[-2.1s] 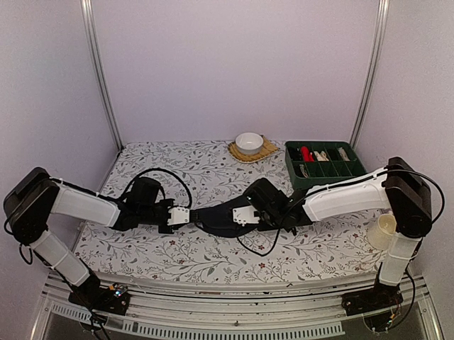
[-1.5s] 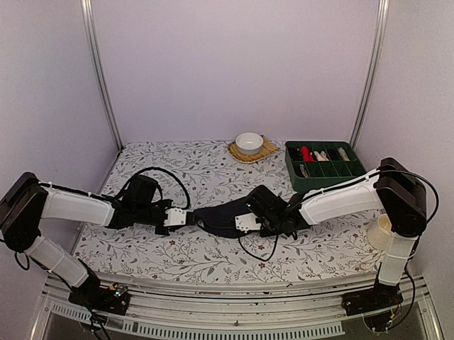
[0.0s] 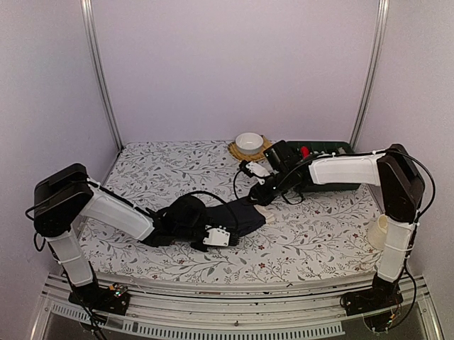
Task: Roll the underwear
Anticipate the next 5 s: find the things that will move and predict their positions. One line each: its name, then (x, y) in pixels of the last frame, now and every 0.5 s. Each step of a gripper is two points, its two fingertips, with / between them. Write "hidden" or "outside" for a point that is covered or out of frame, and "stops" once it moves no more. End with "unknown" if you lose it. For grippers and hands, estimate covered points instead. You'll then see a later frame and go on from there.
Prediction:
robot's left gripper: (224, 230)/(223, 237) (230, 223)/(229, 230) (230, 222)/(229, 233) (230, 226)/(230, 229) (234, 227)/(234, 227) (236, 223)/(233, 244) (215, 181)/(217, 190) (207, 204)/(207, 206) (205, 215)/(205, 216) (203, 204)/(204, 216) (208, 206)/(208, 209)
robot's right gripper: (248, 200)/(252, 197) (250, 206)/(253, 204) (251, 211)/(254, 209) (250, 211)/(253, 209) (251, 211)/(254, 209) (254, 210)/(259, 206) (260, 197)/(262, 196) (260, 213)/(262, 213) (264, 220)/(265, 220) (260, 208)/(263, 208) (246, 185)/(249, 185)

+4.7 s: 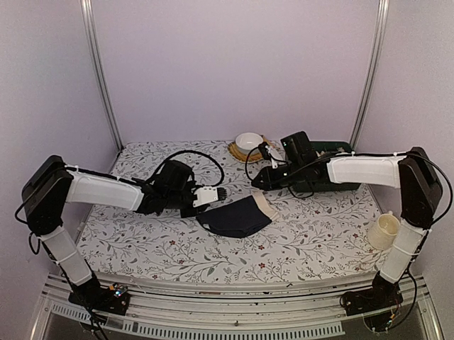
dark navy underwear with cream waistband: (239, 215) (239, 216) (240, 216) (241, 216) (242, 217) (242, 218) (243, 219) (244, 221) stops
robot's left gripper: (207, 196)/(208, 205) (205, 216)/(205, 220) (206, 212)/(206, 220) (213, 205)/(214, 210) (207, 223)/(208, 225) (219, 200)/(221, 211) (244, 226)/(243, 237) (254, 237)/(252, 247) (256, 235)/(254, 254) (225, 176)/(232, 207) (192, 191)/(199, 216)
robot's right gripper: (252, 184)/(255, 183) (252, 196)/(255, 196) (259, 196)/(261, 197) (259, 190)/(263, 189) (267, 219)/(270, 219) (265, 209)/(269, 209) (267, 214)/(271, 214) (270, 218)/(274, 217) (271, 209)/(282, 207) (281, 209)/(295, 206) (268, 236)/(286, 232)

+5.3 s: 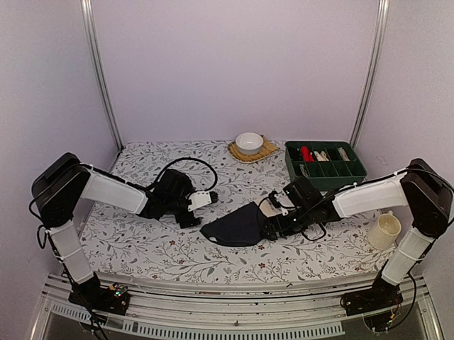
dark navy underwear with cream waistband: (242, 224) (239, 230) (255, 237) (255, 237) (254, 235) (251, 233) (250, 232) (250, 230) (247, 232) (243, 234) (239, 235)
robot's left gripper: (194, 193)/(200, 219) (217, 217)/(215, 246) (249, 236)/(244, 266) (236, 197)/(238, 227) (226, 193)/(231, 217) (225, 189)/(230, 213) (224, 186)/(230, 209) (222, 184)/(229, 206) (212, 178)/(223, 201) (195, 180)/(207, 201) (189, 178)/(202, 197)
robot's right gripper: (260, 235)/(280, 230) (250, 211)/(270, 207) (254, 204)/(275, 198) (267, 216)/(285, 212) (261, 215)/(273, 213) (262, 216)/(265, 216) (263, 213)/(263, 213) (253, 211)/(253, 211) (246, 211)/(246, 211) (235, 215)/(236, 215) (226, 222)/(227, 222)

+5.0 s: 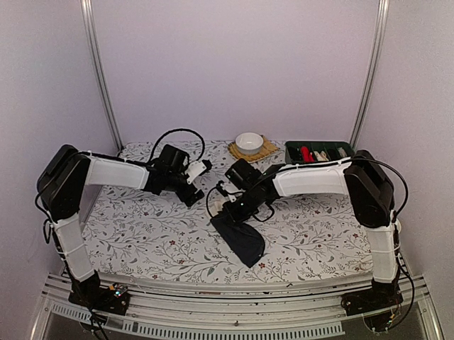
robot's left gripper: (188, 177)/(202, 196) (192, 169)/(206, 187) (208, 174)/(220, 191) (211, 179)/(221, 195) (211, 181)/(221, 197) (214, 182)/(223, 197) (215, 179)/(224, 193) (205, 173)/(216, 186) (194, 168)/(206, 181) (190, 172)/(202, 184) (197, 192)/(207, 205)
robot's right gripper: (226, 222)/(226, 222) (223, 228)/(224, 227) (224, 228)/(225, 228) (222, 230)/(227, 228) (220, 232)/(227, 228) (221, 232)/(229, 227) (223, 228)/(233, 221) (214, 209)/(222, 203) (238, 199)/(241, 198) (231, 207)/(233, 206) (224, 216)/(225, 215)

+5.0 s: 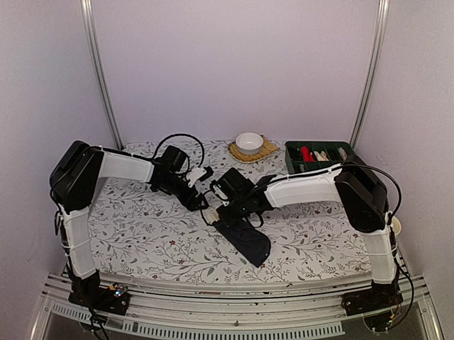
robot's left gripper: (197, 194)/(207, 206) (204, 187)/(214, 197) (211, 199)/(215, 201) (208, 191)/(211, 192) (215, 202)/(217, 202) (213, 204)/(217, 205) (212, 207)/(214, 209) (208, 206)/(211, 208) (204, 183)/(206, 186) (215, 194)/(217, 196) (221, 202)/(223, 204)
robot's right gripper: (223, 217)/(225, 216) (222, 218)/(223, 217) (223, 219)/(223, 219) (222, 219)/(223, 218) (222, 219)/(222, 218) (222, 219)/(222, 219) (220, 218)/(225, 214) (233, 226)/(234, 225) (229, 236)/(230, 235) (231, 227)/(232, 226) (234, 224)/(236, 223)

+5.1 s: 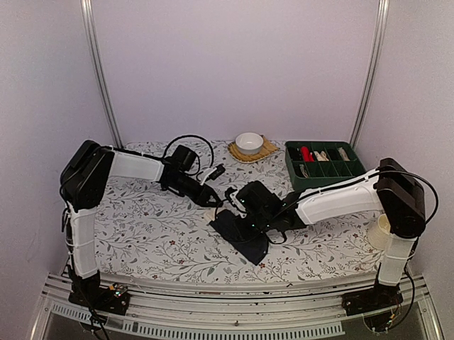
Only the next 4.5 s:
dark navy underwear with cream waistband: (239, 234) (239, 234) (238, 234) (238, 234) (235, 233) (229, 228) (217, 210) stops
robot's left gripper: (220, 204)/(222, 205) (216, 210)/(217, 212) (215, 209)/(217, 211) (215, 209)/(217, 212) (212, 204)/(216, 209) (204, 183)/(216, 198) (193, 187)/(203, 209) (192, 167)/(204, 185) (187, 175)/(198, 189) (187, 181)/(198, 193)
robot's right gripper: (235, 226)/(237, 225) (239, 237)/(240, 236) (239, 226)/(241, 225) (247, 235)/(248, 234) (241, 241)/(244, 239) (245, 221)/(265, 209) (263, 213)/(290, 196) (247, 222)/(270, 203) (224, 190)/(247, 174) (210, 188)/(231, 174)

